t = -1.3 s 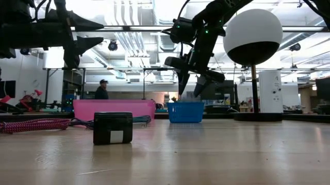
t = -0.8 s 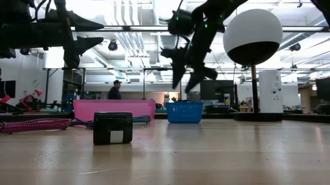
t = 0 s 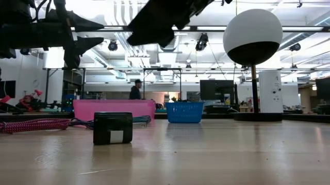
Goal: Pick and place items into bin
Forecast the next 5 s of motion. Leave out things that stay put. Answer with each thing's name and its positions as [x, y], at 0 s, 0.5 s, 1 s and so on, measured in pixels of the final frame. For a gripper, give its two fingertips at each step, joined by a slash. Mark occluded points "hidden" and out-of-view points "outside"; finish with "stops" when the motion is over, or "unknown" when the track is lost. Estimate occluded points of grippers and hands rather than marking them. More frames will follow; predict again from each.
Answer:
robot's left gripper: [103, 37]/[103, 27] [104, 35]/[102, 24] [103, 28]/[99, 16] [112, 21]/[110, 9] [148, 12]/outside outside [166, 40]/[170, 11] [121, 96]/[123, 78] [114, 109]/[113, 90] [110, 126]/[111, 115] [113, 126]/[112, 120]
robot's right gripper: [130, 33]/[129, 44] [131, 4]/[133, 15] outside outside outside outside [252, 1]/[252, 1] [252, 7]/[252, 7] [252, 7]/[252, 7] [252, 7]/[252, 7] [252, 11]/[252, 11]

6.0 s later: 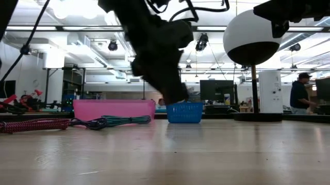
black power adapter: [175, 94] [177, 87] [180, 84] [184, 91] [184, 101] hidden hidden hidden hidden hidden hidden
robot's left gripper: [174, 96]/[179, 94] [183, 82]/[187, 82] [178, 88]/[182, 88] [183, 91]/[188, 91] [182, 100]/[188, 101] [182, 96]/[188, 95] [151, 83]/[156, 80] [88, 83]/[89, 81] [11, 90]/[17, 93] outside/[8, 124] outside
robot's right gripper: [252, 11]/[252, 11] [252, 11]/[252, 11] [252, 11]/[252, 11] [250, 15]/[250, 15] [248, 18]/[248, 18] [248, 18]/[248, 18] [248, 18]/[248, 18] [249, 23]/[249, 23] stops

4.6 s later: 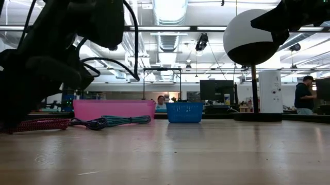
red braided cable: [32, 125] [35, 126] [38, 126] [94, 98] [158, 72] [172, 76] hidden hidden hidden hidden hidden
robot's left gripper: outside/[7, 125] outside outside [63, 103]/[63, 102] [174, 74]/[175, 74] [155, 81]/[156, 81] [120, 95]/[120, 95] [115, 99]/[114, 99] [135, 83]/[134, 81] [125, 82]/[122, 78] [88, 112]/[77, 108]

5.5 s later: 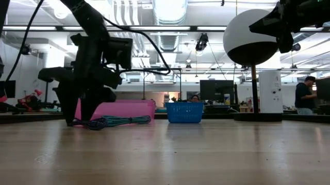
dark purple braided cable: [87, 124] [88, 123] [112, 93] [144, 49] hidden hidden hidden hidden hidden hidden hidden
robot's left gripper: [86, 125]/[73, 123] [85, 125]/[80, 125] [78, 110]/[78, 110] [159, 48]/[159, 48] [135, 88]/[135, 88] [120, 104]/[120, 104] [122, 101]/[123, 101] [144, 59]/[144, 53] [145, 69]/[148, 67] [136, 94]/[143, 90] [118, 124]/[127, 124]
robot's right gripper: [248, 30]/[248, 30] [248, 30]/[248, 30] [248, 30]/[248, 30] [247, 32]/[247, 32] [245, 36]/[245, 36] [241, 39]/[241, 39] [240, 41]/[240, 41] [240, 38]/[240, 38] [240, 38]/[240, 38] [240, 39]/[240, 39] [241, 42]/[241, 42]

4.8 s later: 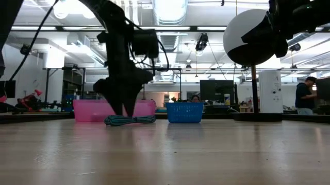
teal braided cable: [129, 120] [133, 118] [150, 92] [157, 62] [128, 74] [114, 116] stops
robot's left gripper: [122, 115]/[130, 114] [119, 125]/[125, 124] [138, 92]/[138, 91] [142, 69]/[142, 68] [121, 75]/[121, 75] [122, 75]/[125, 71] [89, 2]/outside outside outside outside outside
robot's right gripper: [240, 40]/[240, 40] [241, 42]/[241, 42] [241, 43]/[241, 43] [242, 44]/[242, 44] [241, 46]/[241, 46] [241, 46]/[241, 46] [241, 48]/[241, 48] [239, 57]/[239, 57] [239, 62]/[239, 62] stops

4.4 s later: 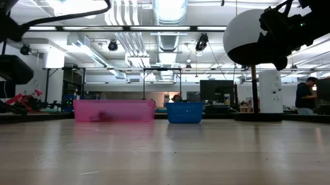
light grey cable: hidden hidden hidden hidden [106, 76] [115, 81] hidden hidden hidden hidden hidden
robot's left gripper: outside outside outside outside [65, 82]/[64, 82] [122, 77]/[122, 77] [121, 80]/[124, 84] [156, 12]/[156, 9] [118, 2]/[118, 2] [90, 26]/[90, 26] [86, 53]/[86, 53]
robot's right gripper: [239, 63]/[239, 63] [239, 63]/[239, 63] [239, 63]/[239, 63] [239, 63]/[239, 63] [239, 63]/[239, 63] [239, 63]/[239, 63] [239, 63]/[239, 63] [239, 63]/[239, 63] [238, 61]/[238, 61] [235, 54]/[235, 54] [231, 33]/[231, 33]

